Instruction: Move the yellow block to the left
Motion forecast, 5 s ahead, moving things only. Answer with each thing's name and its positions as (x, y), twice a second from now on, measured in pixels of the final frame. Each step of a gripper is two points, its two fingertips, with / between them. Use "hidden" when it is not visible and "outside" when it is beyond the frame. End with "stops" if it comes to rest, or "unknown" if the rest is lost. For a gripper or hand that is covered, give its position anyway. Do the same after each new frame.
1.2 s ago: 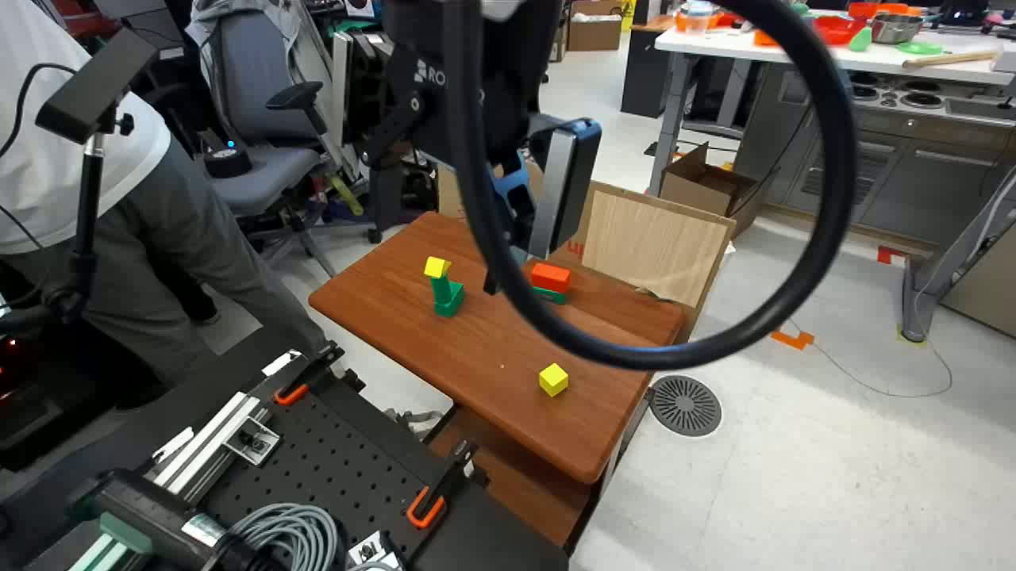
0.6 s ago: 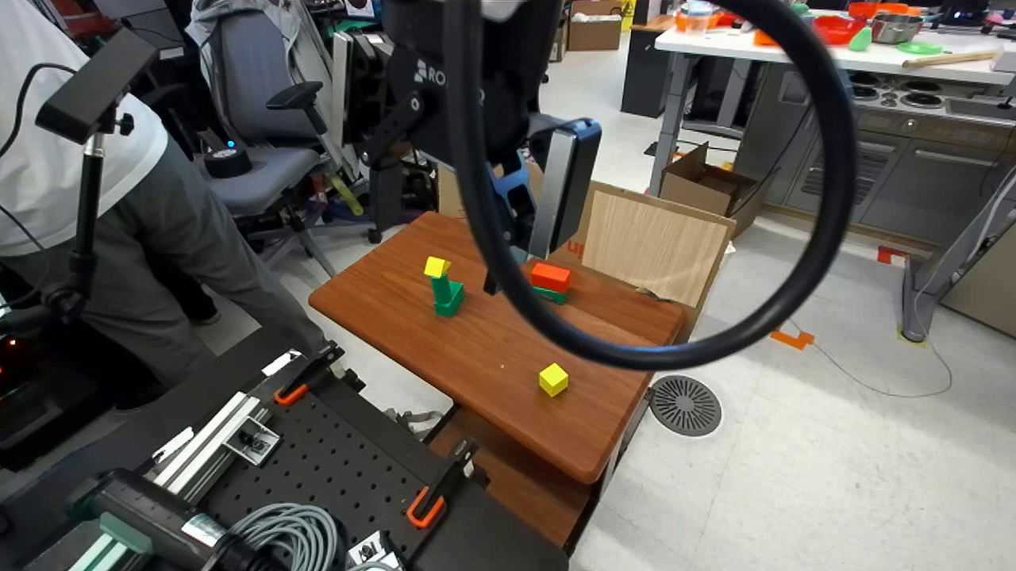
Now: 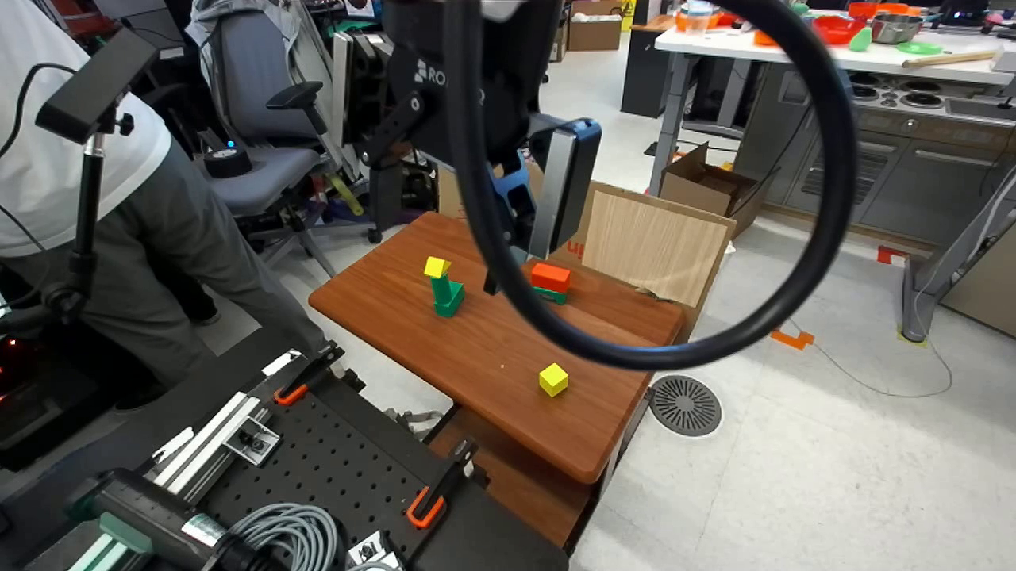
gripper: (494, 287)/(390, 224) (494, 287)/(390, 224) (494, 287)/(390, 224) (486, 293)/(387, 233) (502, 370)/(433, 315) (529, 432)/(481, 384) (558, 444)/(518, 401) (575, 426)/(535, 388) (571, 412)/(531, 377) (573, 403)/(533, 369) (570, 391)/(531, 360)

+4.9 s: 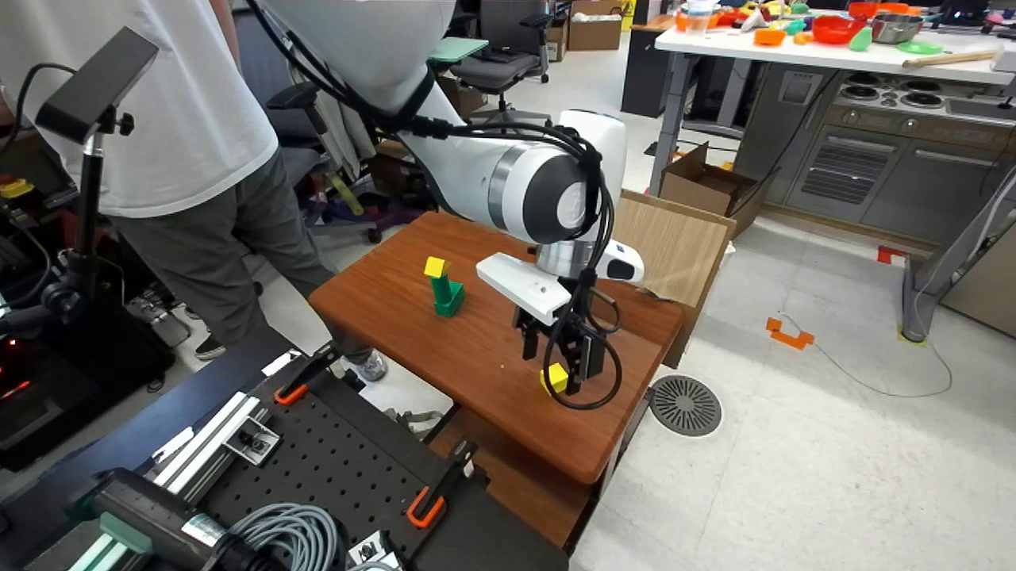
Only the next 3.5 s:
yellow cube block: (552, 379) (550, 374) (549, 370) (529, 361) (498, 349) (476, 347) (466, 346) (467, 346)
gripper: (570, 391)/(531, 360) (563, 387)/(534, 364) (559, 378)/(544, 367) (555, 367)/(539, 356) (513, 357)/(497, 348) (481, 353)/(465, 345) (484, 356)/(457, 342) (515, 334)/(468, 314)

